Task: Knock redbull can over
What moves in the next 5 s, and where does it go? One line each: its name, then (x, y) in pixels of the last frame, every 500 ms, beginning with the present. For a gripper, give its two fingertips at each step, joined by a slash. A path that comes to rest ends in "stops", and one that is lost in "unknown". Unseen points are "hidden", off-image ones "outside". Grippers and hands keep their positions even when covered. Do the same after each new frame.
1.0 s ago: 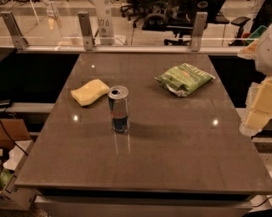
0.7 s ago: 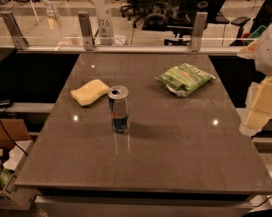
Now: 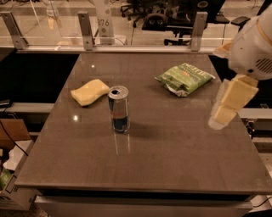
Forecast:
Red Bull can: (119, 109) (119, 109) (119, 109) (119, 109) (119, 109) (119, 109) (119, 109) (120, 108) (124, 106) (135, 103) (150, 107)
robot gripper: (215, 126)/(215, 53) (184, 124)/(190, 57) (155, 126)/(169, 64) (133, 128)/(153, 69) (120, 130)/(142, 72) (110, 129)/(133, 76) (105, 126)/(125, 81) (106, 114)/(116, 89) (110, 106)/(119, 87) (122, 105)/(127, 87) (137, 111)/(140, 92)

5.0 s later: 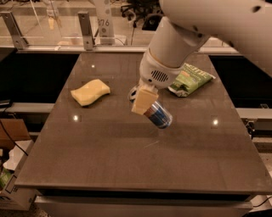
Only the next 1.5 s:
Red Bull can: (150, 107) (159, 113) (162, 115) (161, 115)
robot gripper: (137, 111)/(140, 92) (146, 118)/(148, 98) (148, 122)/(149, 102) (146, 124)/(148, 104)

